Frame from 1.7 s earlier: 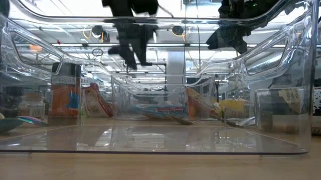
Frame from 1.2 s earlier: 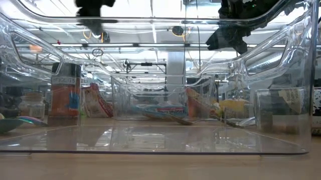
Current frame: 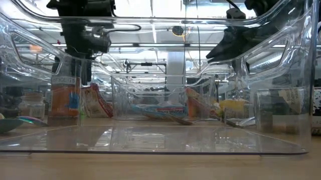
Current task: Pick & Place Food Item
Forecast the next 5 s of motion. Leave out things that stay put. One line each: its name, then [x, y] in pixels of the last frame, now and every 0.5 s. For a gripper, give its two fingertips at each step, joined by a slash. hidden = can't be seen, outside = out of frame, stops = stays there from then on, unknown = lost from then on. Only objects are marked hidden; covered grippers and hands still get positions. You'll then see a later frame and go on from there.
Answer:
red and white food bag: [96, 102] [97, 102] [97, 102] [95, 102] [95, 102] [95, 102] [95, 102] [95, 100] [94, 96] [97, 64] [127, 13]
orange spice bottle with black cap: [65, 93] [65, 93] [65, 93] [65, 93] [65, 93] [65, 93] [65, 93] [67, 93] [71, 93] stops
robot's left gripper: [90, 81]/[86, 85] [87, 87]/[86, 89] [88, 89]/[88, 89] [104, 50]/[104, 50] [104, 42]/[104, 40] [83, 52]/[84, 47] [85, 72]/[85, 71] [80, 90]/[80, 92] [79, 99]/[79, 99] [83, 51]/[83, 51] outside
robot's right gripper: [206, 54]/[207, 59] [206, 54]/[207, 59] [206, 54]/[207, 59] [206, 55]/[207, 59] [206, 54]/[207, 59] [206, 54]/[207, 58] [206, 54]/[207, 58] [206, 54]/[207, 58] [207, 56]/[208, 61] [207, 56]/[208, 61] [200, 26]/[199, 31]

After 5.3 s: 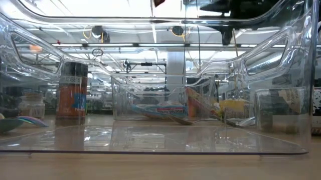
red and white food bag: [153, 1] [172, 1] hidden hidden [182, 1] [184, 1] [181, 2] [176, 9] [172, 30] [169, 50] [161, 64]
robot's left gripper: outside outside outside outside outside outside outside [167, 4]/[167, 4] [165, 25]/[165, 25] [155, 46]/[155, 46] [147, 63]/[147, 63]
robot's right gripper: [201, 5]/[199, 13] outside outside outside outside outside outside [197, 8]/[197, 8] [195, 32]/[195, 32] [187, 49]/[187, 49] [178, 60]/[179, 60]

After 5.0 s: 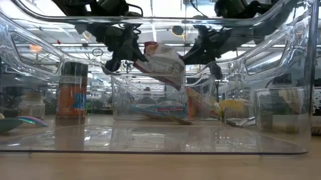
red and white food bag: [161, 64] [156, 71] [161, 84] [162, 88] [163, 89] [162, 89] [162, 95] [162, 96] [163, 97] stops
robot's left gripper: [147, 63]/[147, 63] [141, 71]/[141, 70] [141, 75]/[143, 71] [144, 73]/[150, 61] [156, 58]/[160, 45] [154, 64]/[159, 53] [154, 63]/[159, 52] [154, 71]/[160, 62] [160, 82]/[163, 79] [160, 82]/[163, 79] [141, 29]/[142, 24]
robot's right gripper: [178, 60]/[179, 60] [174, 67]/[174, 67] [178, 73]/[178, 74] [179, 75]/[179, 75] [178, 73]/[178, 73] [172, 63]/[175, 69] [167, 43]/[169, 51] [168, 52]/[171, 58] [173, 63]/[177, 68] [174, 63]/[177, 69] [172, 59]/[175, 65]

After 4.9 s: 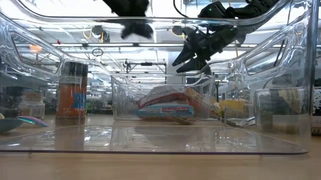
small glass jar with cork lid: [32, 107] [32, 107] [32, 107] [32, 107] [32, 107] [32, 107] [32, 107] [33, 106] [48, 92] [72, 72] [97, 54]
robot's left gripper: [152, 38]/[154, 34] [96, 11]/[95, 4] [50, 68]/[50, 64] [64, 76]/[65, 70] [50, 84]/[44, 76] [46, 102]/[34, 98] [37, 114]/[23, 115] [37, 115]/[28, 115] [50, 95]/[42, 90] [74, 72]/[69, 68] [102, 59]/[101, 55]
robot's right gripper: [173, 62]/[176, 68] [168, 50]/[170, 57] [164, 45]/[167, 52] [164, 45]/[167, 52] [166, 50]/[170, 57] [166, 50]/[170, 57] [166, 50]/[170, 57] [166, 50]/[170, 57] stops

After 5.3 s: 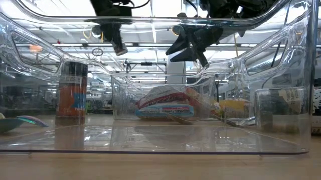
small glass jar with cork lid: [119, 47] [125, 62] [126, 78] [131, 82] [133, 88] [134, 93] [135, 96] [137, 103] [136, 106] stops
robot's left gripper: [122, 51]/[122, 49] [130, 64]/[130, 62] [126, 81]/[126, 81] [134, 83]/[133, 83] [133, 89]/[136, 89] [135, 93]/[137, 93] [136, 95]/[138, 95] [136, 102]/[137, 103] [136, 105]/[137, 105] [136, 104]/[137, 105] [140, 89]/[142, 89]
robot's right gripper: [167, 51]/[171, 57] [167, 50]/[170, 55] [169, 53]/[172, 58] [170, 56]/[174, 61] [170, 56]/[174, 62] [172, 58]/[176, 62] [172, 59]/[176, 64] stops

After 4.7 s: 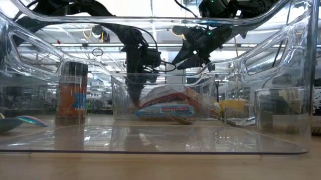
robot's left gripper: [135, 104]/[137, 105] [142, 75]/[145, 72] [136, 32]/[136, 22] [107, 27]/[105, 12] [105, 35]/[102, 14] [93, 42]/[90, 18] [37, 61]/[28, 47] [27, 93]/[14, 86] [10, 100]/outside [13, 109]/outside [3, 116]/outside
robot's right gripper: [173, 61]/[178, 66] [173, 61]/[177, 65] [176, 48]/[180, 54] [178, 43]/[181, 48] [176, 39]/[180, 45] [177, 42]/[180, 47] [179, 51]/[183, 56] [175, 35]/[176, 42] [176, 23]/[176, 32] [175, 26]/[176, 34] [175, 28]/[176, 36]

